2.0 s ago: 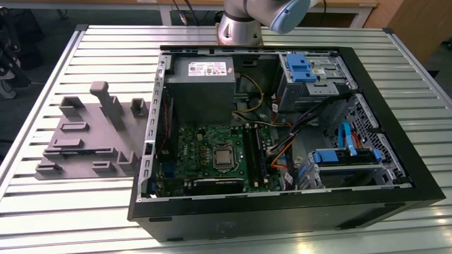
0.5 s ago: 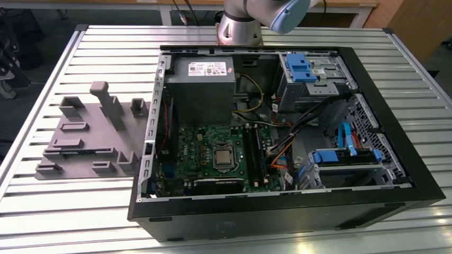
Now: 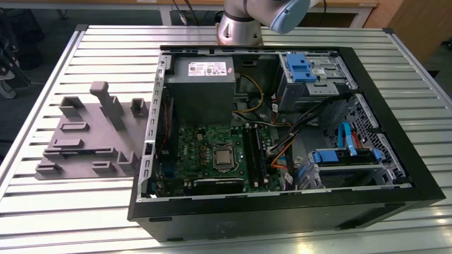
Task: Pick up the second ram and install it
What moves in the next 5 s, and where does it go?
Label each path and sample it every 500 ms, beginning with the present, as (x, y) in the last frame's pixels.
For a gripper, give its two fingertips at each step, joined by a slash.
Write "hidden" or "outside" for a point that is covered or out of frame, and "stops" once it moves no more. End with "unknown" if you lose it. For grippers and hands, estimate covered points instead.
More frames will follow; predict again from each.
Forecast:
gripper: (27, 90)/(27, 90) (27, 90)/(27, 90) (28, 91)/(28, 91) (30, 93)/(30, 93) (30, 93)/(30, 93) (30, 93)/(30, 93) (32, 90)/(29, 96) (35, 88)/(28, 102) (39, 92)/(32, 106) (41, 94)/(34, 109) (43, 96)/(36, 111)

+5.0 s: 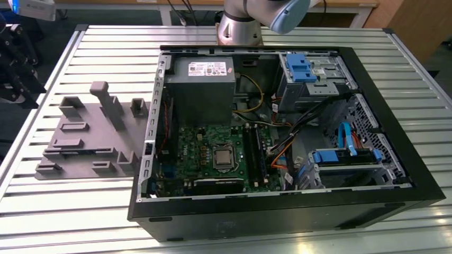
gripper: (43, 96)/(36, 111) (43, 97)/(37, 111) (44, 98)/(38, 113) (46, 100)/(39, 114) (47, 102)/(41, 116) (49, 104)/(43, 118) (50, 105)/(44, 119) stops

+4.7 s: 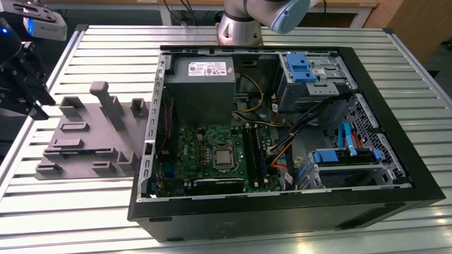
gripper: (52, 107)/(46, 121) (52, 108)/(46, 122) (53, 110)/(47, 124) (54, 112)/(48, 126) (55, 113)/(49, 127) (56, 114)/(50, 128) stops

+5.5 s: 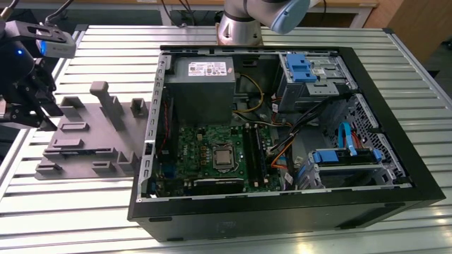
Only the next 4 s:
gripper: (59, 118)/(54, 131) (60, 119)/(55, 133) (62, 121)/(57, 135) (64, 123)/(59, 137) (64, 124)/(59, 137) (64, 124)/(59, 137) (65, 125)/(60, 138) (66, 127)/(61, 140) (67, 129)/(62, 142)

